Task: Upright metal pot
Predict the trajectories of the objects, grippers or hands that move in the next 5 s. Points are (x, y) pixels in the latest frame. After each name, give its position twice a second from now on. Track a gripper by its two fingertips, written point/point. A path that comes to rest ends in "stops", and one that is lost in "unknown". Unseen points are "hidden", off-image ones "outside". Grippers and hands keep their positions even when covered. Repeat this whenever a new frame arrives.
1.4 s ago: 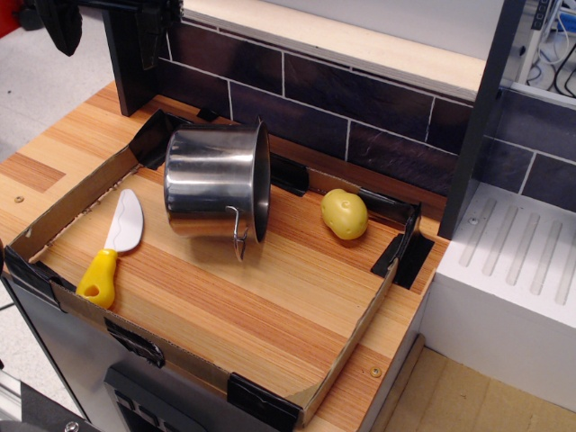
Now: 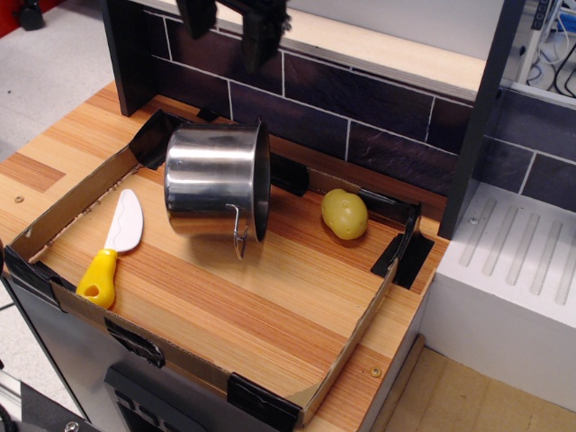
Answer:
metal pot: (217, 183) (217, 183) (217, 183) (217, 183) (212, 185) (196, 197) (189, 190) (182, 183) (181, 184) (191, 196) (201, 209)
black robot gripper: (197, 38)/(253, 71) (208, 67)/(264, 100) (220, 97)/(275, 129) (222, 126)/(274, 156) (230, 144)/(273, 171) (236, 162)/(257, 177) (232, 156)/(251, 169) (229, 151)/(244, 161) (223, 149)/(240, 160) (214, 153)/(238, 169) (205, 156)/(236, 178)

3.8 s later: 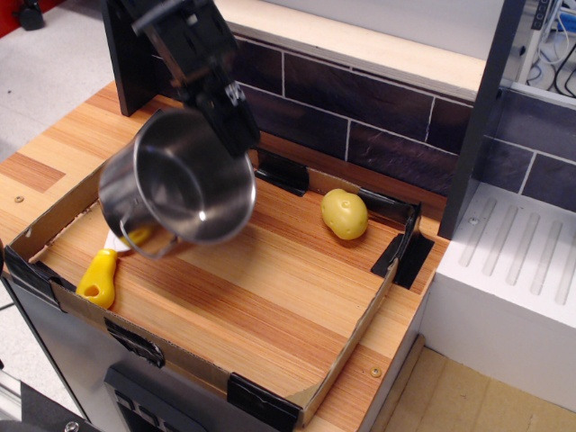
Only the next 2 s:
metal pot: (177, 179) (187, 191) (197, 204) (207, 216) (215, 219)
black robot gripper: (227, 148)/(240, 157) (218, 151)/(238, 165) (208, 155)/(236, 174) (199, 159)/(234, 183) (178, 128)/(218, 162)

